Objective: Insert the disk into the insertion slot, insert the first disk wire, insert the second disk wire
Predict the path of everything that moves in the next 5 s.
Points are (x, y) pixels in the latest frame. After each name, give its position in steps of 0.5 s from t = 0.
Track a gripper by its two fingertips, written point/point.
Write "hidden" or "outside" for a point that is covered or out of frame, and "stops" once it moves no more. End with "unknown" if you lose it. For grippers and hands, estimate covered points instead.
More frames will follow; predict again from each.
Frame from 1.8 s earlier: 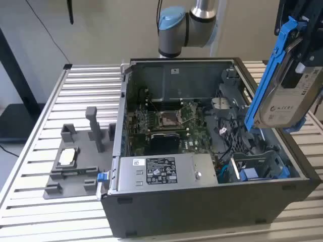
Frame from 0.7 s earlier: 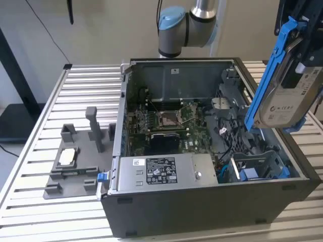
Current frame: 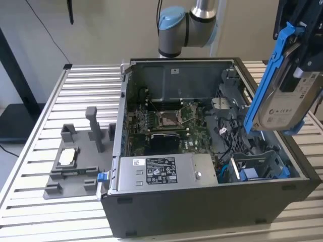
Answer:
hard disk in blue caddy: (291, 84) (289, 88) (288, 91) (287, 94) (285, 97) (284, 100) (283, 103) (281, 106) (280, 109) (278, 113) (277, 116)
black two-finger gripper: (287, 91)/(282, 88) (285, 95)/(280, 91) (284, 98)/(279, 94) (283, 101)/(278, 97) (281, 104)/(277, 101) (280, 107)/(276, 103) (279, 110)/(274, 106) (277, 114)/(272, 110) (275, 117)/(270, 113) (273, 121)/(269, 117) (273, 124)/(268, 120)

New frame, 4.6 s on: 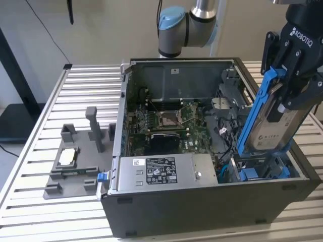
hard disk in blue caddy: (278, 114) (277, 117) (276, 120) (276, 123) (275, 126) (273, 129) (272, 132) (270, 134) (268, 135) (267, 136) (265, 138)
black two-finger gripper: (273, 122)/(269, 117) (273, 125)/(268, 121) (272, 128)/(267, 124) (271, 131)/(267, 127) (271, 135)/(266, 130) (269, 138)/(265, 134) (267, 140)/(263, 135) (266, 142)/(261, 137) (264, 143)/(260, 138) (263, 144)/(259, 139) (261, 145)/(257, 140)

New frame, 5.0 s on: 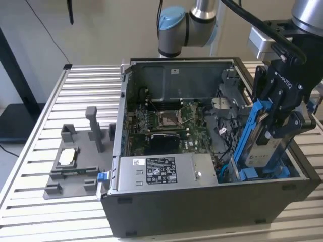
hard disk in blue caddy: (265, 138) (262, 148) (258, 158) (255, 168) (251, 177) stops
black two-finger gripper: (261, 145)/(257, 140) (262, 146)/(257, 137) (262, 147)/(256, 134) (263, 148)/(255, 131) (263, 149)/(254, 128) (264, 145)/(255, 125) (265, 141)/(256, 123) (266, 137)/(257, 120) (268, 133)/(258, 117) stops

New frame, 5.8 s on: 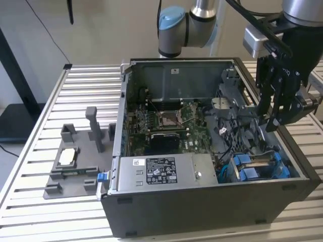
black two-finger gripper: (271, 131)/(260, 115) (271, 131)/(260, 115) (268, 129)/(262, 123) (266, 128)/(263, 126) (265, 128)/(263, 126) (265, 127)/(263, 126) (265, 127)/(263, 126) (265, 127)/(263, 126) (265, 127)/(263, 126) (265, 129)/(263, 127) (265, 130)/(263, 129)

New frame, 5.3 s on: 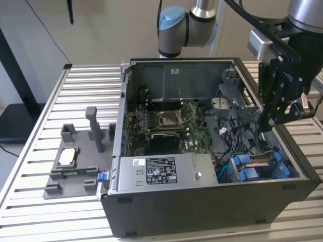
black two-finger gripper: (264, 132)/(262, 130) (265, 134)/(263, 133) (266, 137)/(264, 136) (266, 140)/(264, 138) (266, 142)/(264, 140) (267, 144)/(265, 143) (267, 146)/(265, 145) (267, 149)/(265, 147) (268, 151)/(266, 149) (268, 152)/(266, 151) (268, 154)/(266, 152)

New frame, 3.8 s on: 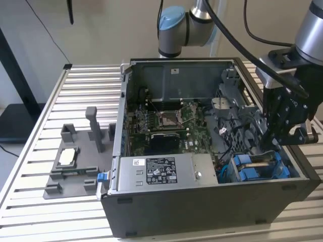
black two-finger gripper: (267, 150)/(265, 149) (268, 152)/(266, 150) (268, 153)/(266, 152) (268, 155)/(266, 153) (268, 156)/(266, 155) (269, 157)/(266, 155) stops

